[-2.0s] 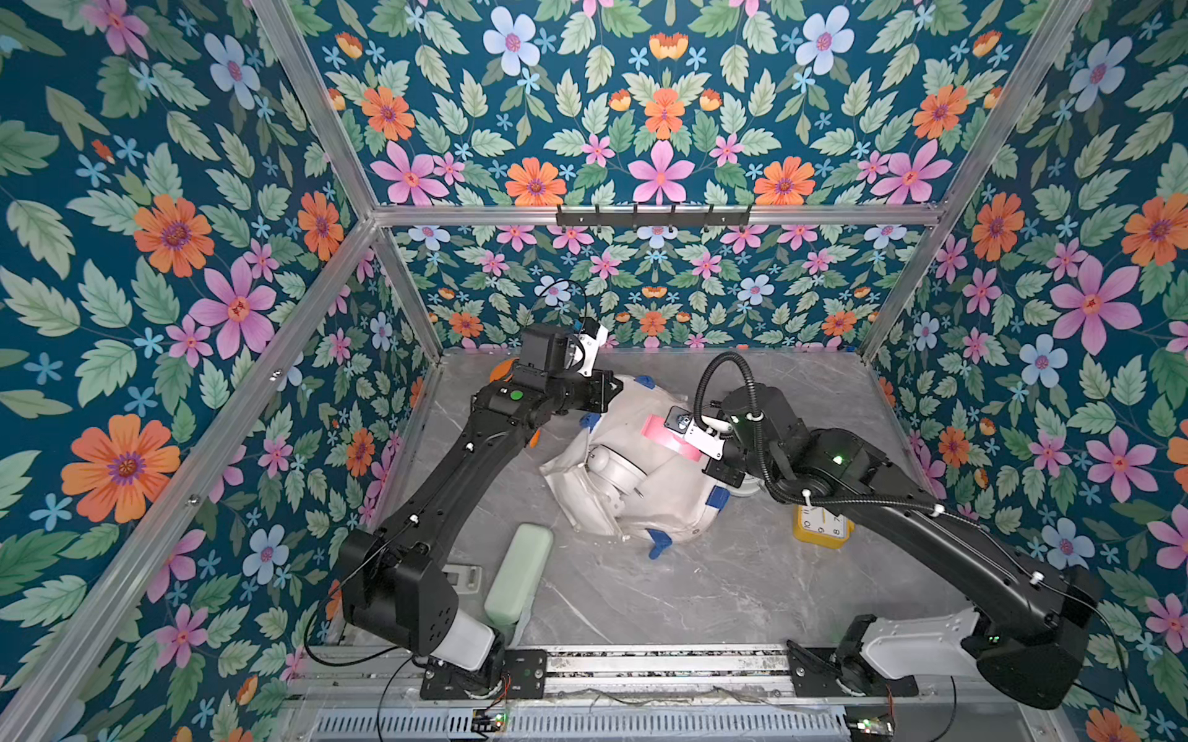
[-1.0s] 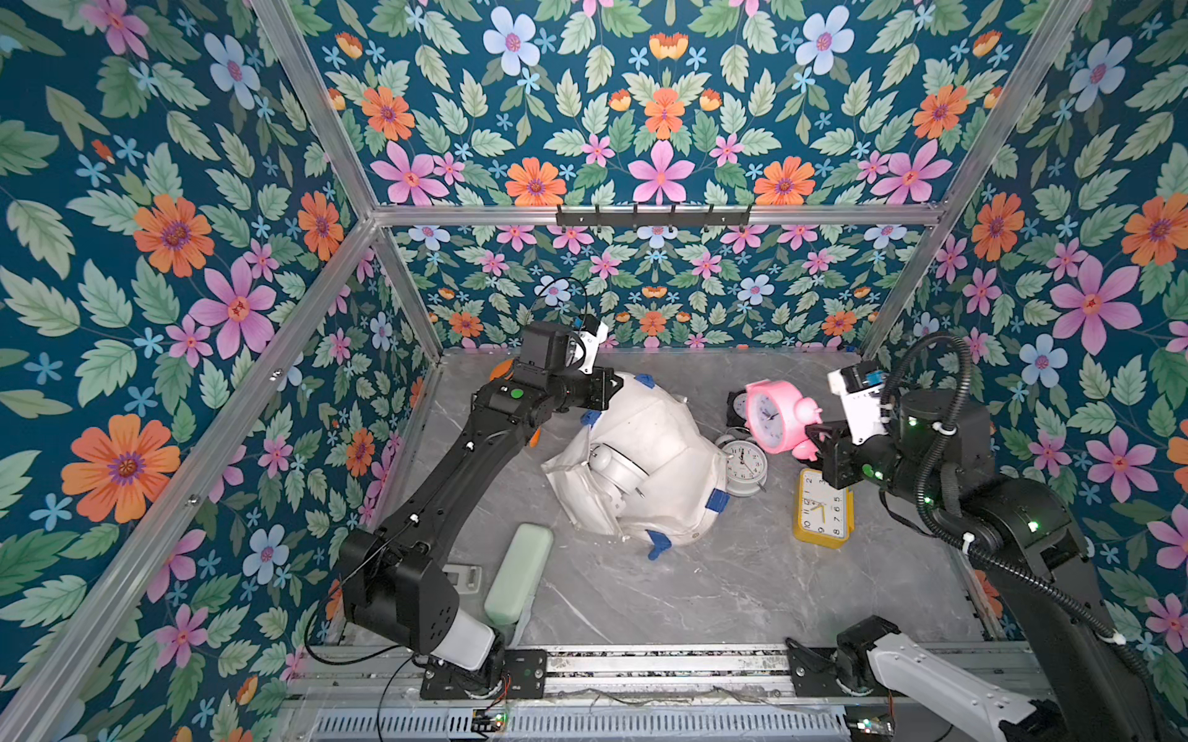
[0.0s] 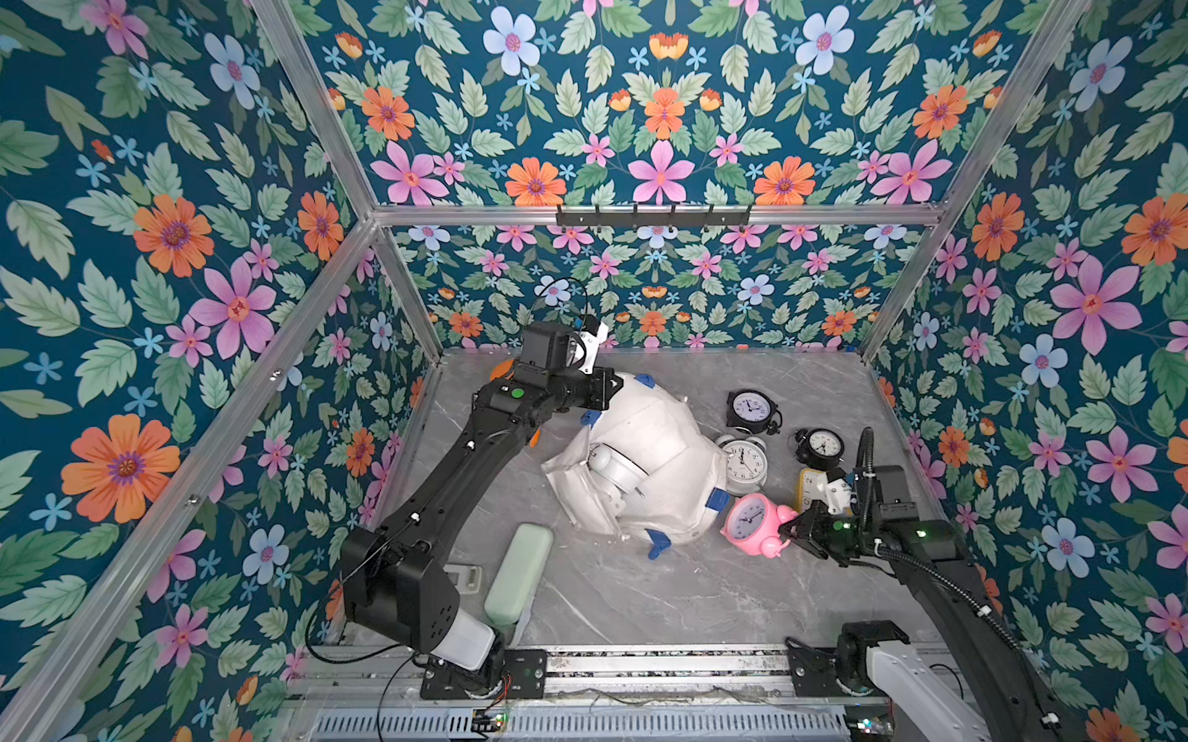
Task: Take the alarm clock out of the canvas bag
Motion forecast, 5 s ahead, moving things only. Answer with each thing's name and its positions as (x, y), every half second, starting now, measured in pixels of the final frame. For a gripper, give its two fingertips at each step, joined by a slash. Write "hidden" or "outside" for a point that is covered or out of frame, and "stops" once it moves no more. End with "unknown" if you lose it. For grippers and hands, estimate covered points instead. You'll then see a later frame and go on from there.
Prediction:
robot's left gripper: (620, 382)/(620, 382) (620, 385)/(620, 385) (620, 386)/(620, 386) (621, 386)/(621, 386) (623, 386)/(623, 386) (626, 387)/(626, 387) (634, 387)/(634, 387) stops
robot's right gripper: (778, 530)/(780, 531) (769, 545)/(771, 547) (780, 548)/(783, 553) (779, 542)/(787, 553) (786, 529)/(795, 541) (807, 451)/(816, 460) (791, 406)/(800, 407) (663, 467)/(677, 455) (626, 487)/(647, 471) (618, 481)/(651, 459) (621, 477)/(654, 456)

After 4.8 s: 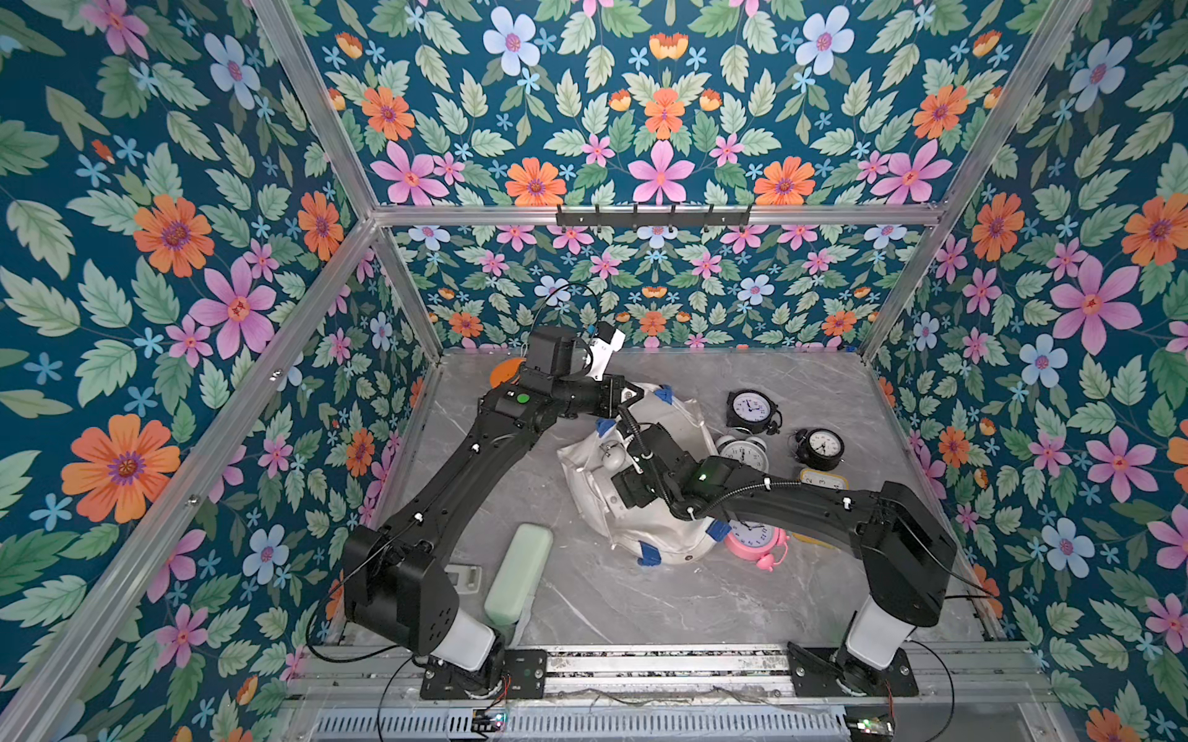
robot's right gripper: (617, 480)/(651, 458) (623, 476)/(656, 456) (631, 488)/(659, 460) (627, 490)/(652, 458) (623, 476)/(644, 450) (640, 459)/(660, 438) (663, 472)/(682, 454) (652, 460)/(673, 440) (619, 466)/(641, 446) (614, 474)/(637, 455) (624, 463)/(632, 456)

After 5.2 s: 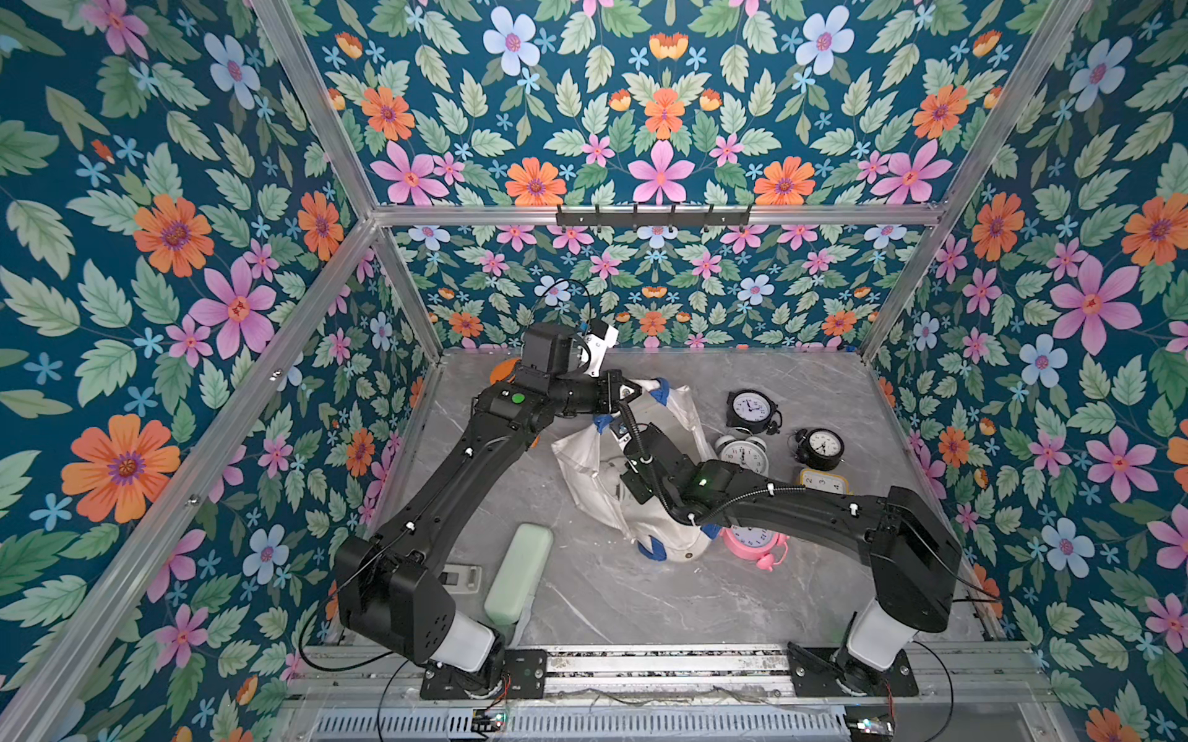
canvas bag with blue handles: (635, 469) (634, 470) (631, 465) (628, 465) (613, 473) stops
large white twin-bell alarm clock: (633, 467) (649, 468) (686, 456) (738, 438) (759, 420) (729, 397) (698, 400) (682, 405) (681, 405) (683, 411) (689, 416)
small white twin-bell alarm clock: (618, 480) (612, 482) (611, 480) (608, 480) (594, 489) stops
robot's left gripper: (639, 390)/(639, 390) (638, 388)/(638, 388) (633, 384)/(633, 384) (632, 383)/(632, 383) (619, 390)/(619, 390) stops
robot's right gripper: (632, 460)/(638, 455) (654, 447)/(655, 446) (699, 424)/(701, 423) (767, 403)/(768, 403) (788, 390)/(790, 390) (737, 364)/(738, 364) (706, 365)/(707, 365) (688, 372)/(689, 372) (689, 374)/(690, 374) (710, 389)/(711, 389) (718, 404)/(719, 404)

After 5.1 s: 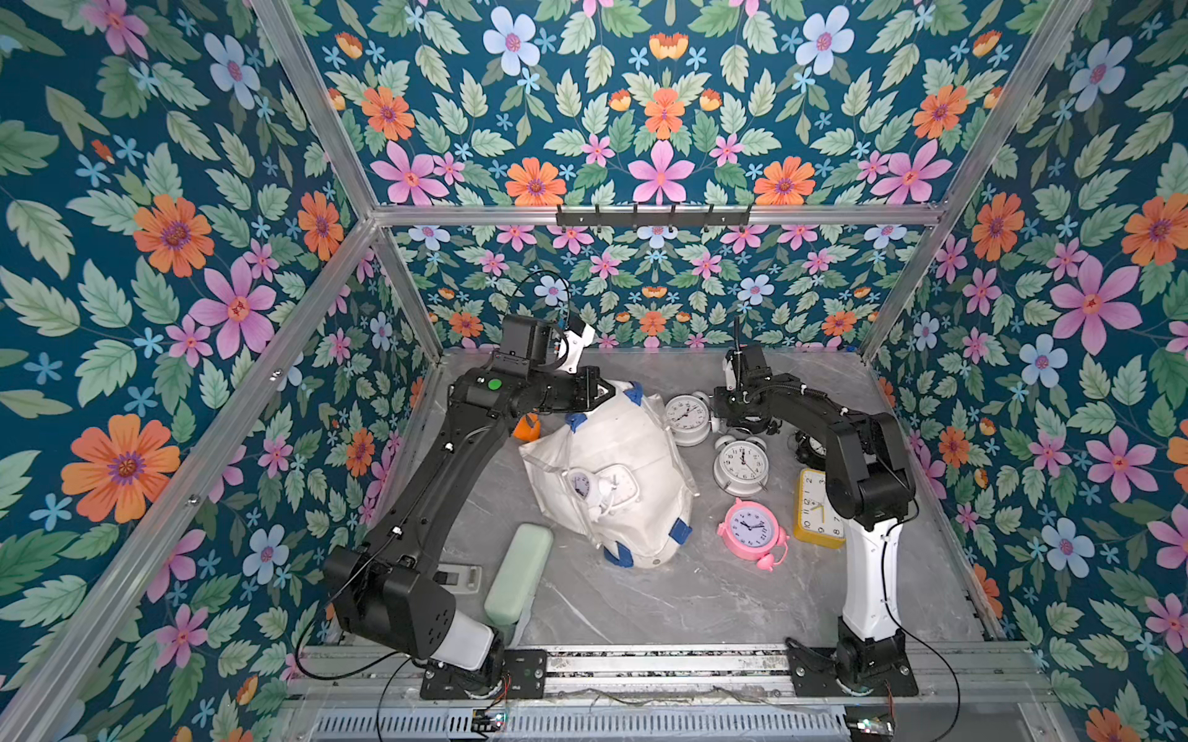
large white twin-bell alarm clock: (691, 417) (708, 409) (719, 403) stops
black round alarm clock: (754, 410) (770, 410) (784, 410) (788, 410) hidden (789, 410) stops
robot's right gripper: (723, 406)/(724, 406) (746, 401)/(747, 402) (758, 402)/(759, 402) (753, 384)/(773, 389) (698, 405)/(712, 406) (611, 474)/(625, 471) (608, 478)/(625, 478) (607, 487)/(624, 488) stops

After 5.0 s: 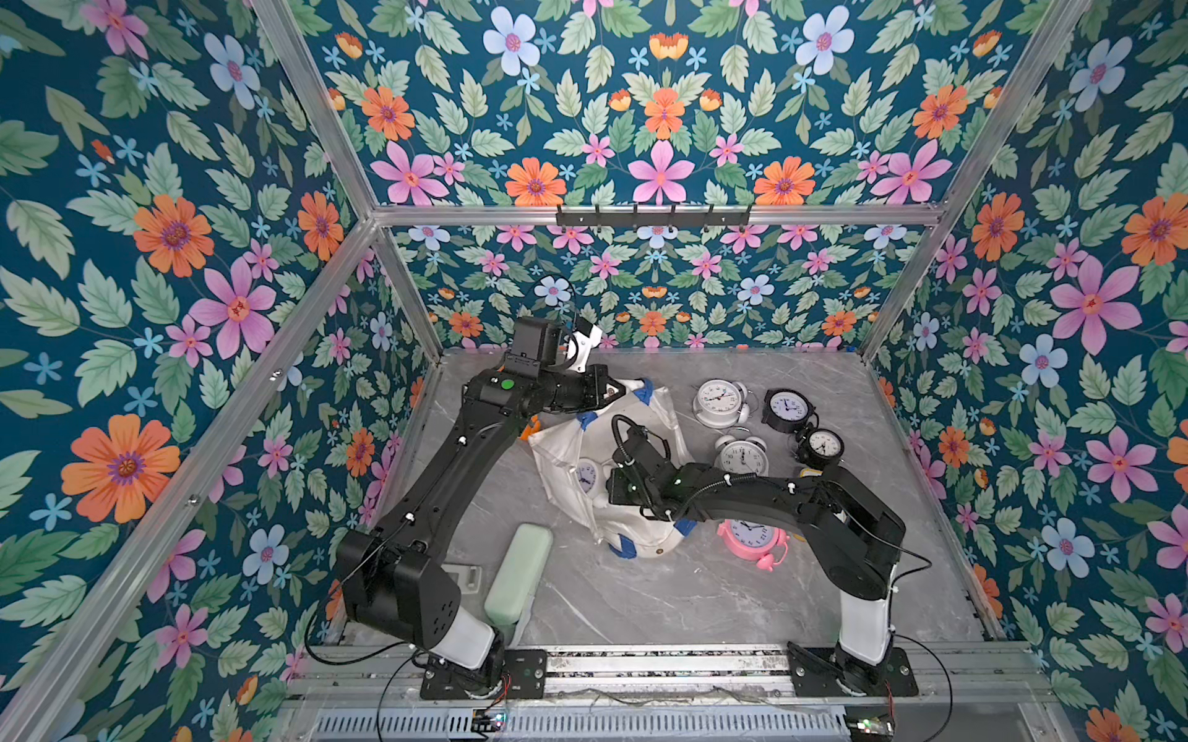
canvas bag with blue handles: (613, 467) (613, 467) (611, 464) (611, 460) (611, 457) (609, 451) (607, 441) stops
small white twin-bell alarm clock: (596, 479) (594, 479) (597, 469) (606, 469) (634, 464) (696, 461) (748, 488) (732, 521) (717, 555) (707, 573) (713, 571)
robot's left gripper: (624, 391)/(624, 391) (624, 392)/(624, 392) (622, 387)/(622, 387) (618, 382)/(618, 382) (615, 378)/(615, 378) (612, 374)/(612, 374) (596, 364)/(596, 364) stops
robot's right gripper: (608, 485)/(620, 485) (611, 482)/(613, 482) (616, 468)/(618, 468) (628, 465)/(630, 465) (661, 462)/(663, 461) (725, 456)/(727, 455) (776, 491)/(779, 490) (753, 554)/(755, 554) (738, 576)/(740, 577) (737, 581)/(739, 583) (740, 585)/(743, 586)

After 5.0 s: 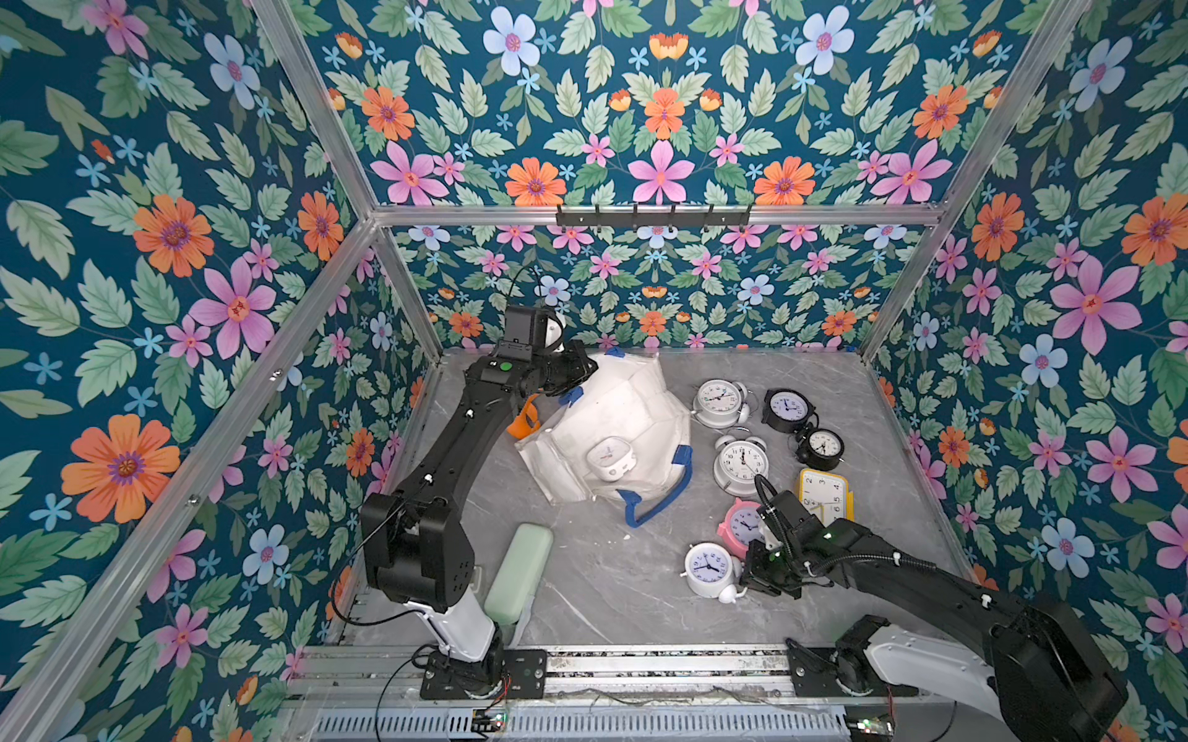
robot's left gripper: (595, 367)/(595, 367) (596, 369)/(596, 369) (603, 369)/(603, 369) (619, 370)/(619, 370) (622, 374)/(622, 374) (620, 373)/(620, 373) (621, 379)/(621, 379) (619, 376)/(619, 376) (618, 373)/(618, 373) stops
robot's right gripper: (740, 585)/(743, 586) (730, 572)/(749, 581) (735, 507)/(754, 510) (666, 462)/(681, 455) (613, 469)/(627, 461) (608, 482)/(626, 471) (596, 479)/(635, 466) (602, 473)/(644, 462) stops

